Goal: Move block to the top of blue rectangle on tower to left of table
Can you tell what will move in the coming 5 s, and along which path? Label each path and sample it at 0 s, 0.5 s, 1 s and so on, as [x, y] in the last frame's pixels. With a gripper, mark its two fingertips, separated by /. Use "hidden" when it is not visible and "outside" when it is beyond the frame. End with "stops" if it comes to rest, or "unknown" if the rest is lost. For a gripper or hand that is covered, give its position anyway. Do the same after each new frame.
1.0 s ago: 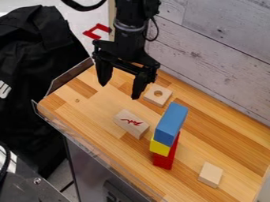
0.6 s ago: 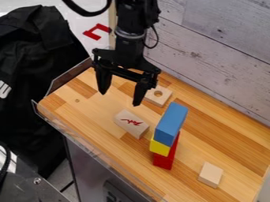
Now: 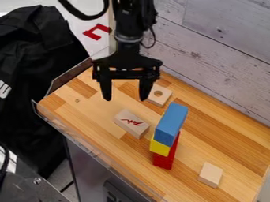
wooden block with red writing: [131, 124] [131, 124] [131, 124] [131, 124] [131, 124] [131, 124] [131, 124] [129, 120] [124, 95] [121, 67] [137, 69]
black robot gripper: [108, 100]/[143, 100] [110, 108]/[141, 101] [115, 116]/[142, 103] [118, 123]/[144, 107] [122, 129]/[145, 112] [124, 134]/[146, 117] [124, 138]/[146, 123] [124, 131]/[143, 120] [113, 105]/[136, 98] [108, 75]/[135, 75] [123, 74]/[150, 79]

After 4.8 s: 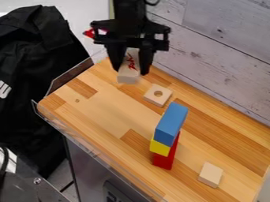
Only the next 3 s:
wooden block with red writing: [131, 66] [146, 74] [156, 85] [163, 99] [167, 109] [168, 115] [167, 118]
black robot gripper: [117, 71]/[144, 75] [132, 78]/[159, 86] [142, 88]/[167, 98] [149, 100]/[174, 111] [154, 109]/[178, 122] [155, 116]/[179, 128] [154, 118]/[178, 130]

